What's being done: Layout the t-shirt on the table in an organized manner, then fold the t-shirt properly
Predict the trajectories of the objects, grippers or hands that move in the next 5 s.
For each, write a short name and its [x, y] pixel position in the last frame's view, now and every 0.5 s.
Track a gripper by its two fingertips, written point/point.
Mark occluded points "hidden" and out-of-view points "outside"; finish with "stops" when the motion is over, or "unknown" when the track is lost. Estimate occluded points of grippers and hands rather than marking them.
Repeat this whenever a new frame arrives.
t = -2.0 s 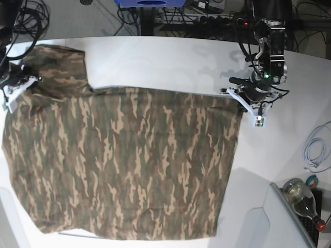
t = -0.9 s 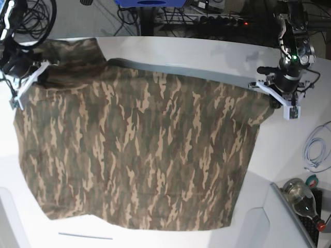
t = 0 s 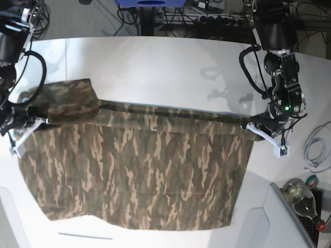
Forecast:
camouflage t-shirt: [133, 161] [133, 165] [133, 165] [132, 166] [132, 166] [131, 166] [133, 166] [136, 165] [140, 164] [142, 164] [142, 162]
robot's left gripper: [263, 137]/[262, 137] [260, 146]/[259, 146] [253, 149]/[253, 149] [249, 154]/[249, 154] [270, 160]/[252, 164] [253, 131]/[253, 131] [258, 129]/[258, 130] [262, 127]/[262, 127] [264, 127]/[264, 127] [267, 126]/[267, 126] [267, 122]/[267, 122]
robot's right gripper: [42, 127]/[42, 127] [44, 142]/[43, 142] [45, 144]/[45, 144] [49, 149]/[36, 145] [26, 124]/[10, 121] [24, 110]/[9, 107] [21, 112]/[6, 110] [23, 115]/[8, 114] [31, 113]/[31, 113] [25, 115]/[25, 114] [14, 114]/[14, 114]

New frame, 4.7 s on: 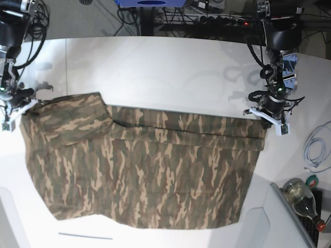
camouflage t-shirt: [142, 164] [143, 161] [143, 160] [143, 160] [143, 160] [144, 159] [144, 159] [144, 159] [144, 159] [146, 149] [151, 132]
robot's left gripper: [267, 126]/[266, 126] [279, 126]/[279, 126] [290, 125]/[290, 125] [274, 121]/[274, 121] [272, 115]/[272, 115] [288, 127]/[288, 127] [282, 107]/[268, 117] [272, 117]/[258, 127] [266, 119]/[260, 123] [264, 119]/[263, 120] [271, 93]/[270, 93]
robot's right gripper: [24, 114]/[24, 114] [13, 121]/[13, 121] [24, 120]/[19, 118] [31, 119]/[31, 119] [32, 107]/[32, 107] [23, 116]/[18, 111] [26, 111]/[12, 98] [26, 109]/[17, 95] [28, 115]/[22, 103] [30, 104]/[30, 103] [32, 74]/[32, 74]

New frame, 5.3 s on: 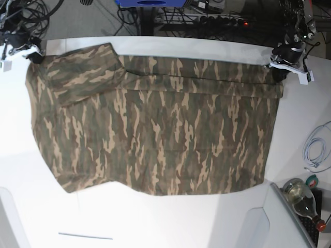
robot's left gripper: [278, 80]/[278, 80] [279, 79]/[275, 81] [305, 80]/[292, 90] [311, 77]/[298, 87] [310, 77]/[298, 87] [311, 77]/[298, 87] [311, 76]/[298, 87] [312, 77]/[299, 87] [315, 85]/[301, 92] [273, 88]/[273, 88] [277, 84]/[277, 84]
robot's right gripper: [37, 63]/[36, 63] [38, 68]/[28, 61] [55, 77]/[42, 73] [60, 72]/[51, 69] [55, 77]/[54, 76] [55, 110]/[55, 110] [67, 130]/[67, 130] [75, 139]/[73, 138] [51, 121]/[46, 119] [42, 90]/[42, 90] [40, 84]/[40, 84]

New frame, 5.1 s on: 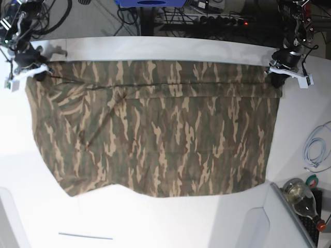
camouflage t-shirt: [154, 127] [154, 125] [154, 125] [153, 119] [153, 119] [153, 119] [152, 119] [151, 118] [149, 117] [150, 111] [153, 104]
robot's left gripper: [278, 84]/[278, 84] [283, 101]/[283, 101] [276, 92]/[276, 92] [274, 88]/[274, 88] [311, 129]/[311, 129] [302, 122]/[302, 122] [290, 134]/[286, 134] [280, 147]/[259, 155] [266, 143]/[263, 145] [274, 145]/[274, 145] [273, 118]/[272, 118]
robot's right gripper: [40, 80]/[40, 80] [32, 92]/[32, 92] [35, 76]/[35, 76] [35, 66]/[35, 66] [26, 137]/[25, 137] [45, 152]/[29, 142] [45, 147]/[44, 146] [41, 143]/[40, 143] [41, 142]/[40, 142] [32, 140]/[31, 140] [43, 110]/[42, 110]

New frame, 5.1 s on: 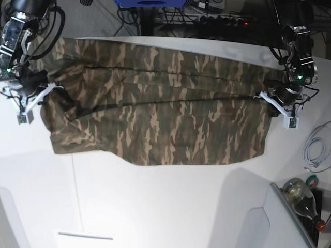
robot's left gripper: [273, 116]/[272, 116] [273, 113]/[272, 113] [273, 113]/[272, 113] [273, 113]/[272, 113] [273, 114]/[273, 114] [274, 111]/[273, 111] [276, 137]/[276, 137] [270, 94]/[270, 94] [285, 92]/[266, 90] [298, 136]/[282, 139] [270, 144]/[254, 147]
robot's right gripper: [44, 106]/[43, 106] [44, 138]/[24, 136] [56, 139]/[39, 136] [52, 141]/[52, 141] [52, 153]/[52, 153] [55, 148]/[55, 148] [55, 148]/[55, 148] [55, 148]/[55, 148] [55, 144]/[55, 144] stops

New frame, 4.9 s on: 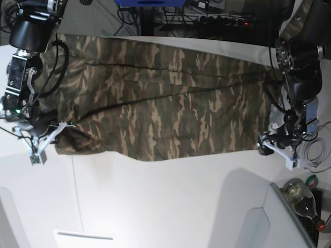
camouflage t-shirt: [154, 99] [153, 99] [153, 99] [151, 111] [150, 111] [149, 111] [150, 102] [151, 93] [151, 89] [151, 86] [151, 84]
robot's left gripper: [278, 147]/[262, 152] [268, 144]/[258, 147] [265, 154]/[264, 154] [272, 187]/[272, 187] [270, 204]/[270, 204] [265, 184]/[265, 184] [270, 149]/[270, 149] [269, 129]/[268, 129] [276, 131]/[276, 131] [274, 118]/[273, 118] [271, 109]/[271, 109]
robot's right gripper: [56, 144]/[56, 144] [54, 144]/[54, 144] [54, 155]/[54, 155] [48, 175]/[47, 175] [46, 177]/[45, 177] [41, 172]/[41, 172] [42, 131]/[42, 131] [40, 112]/[40, 112] [44, 95]/[44, 95] [48, 79]/[47, 79] [51, 74]/[51, 74]

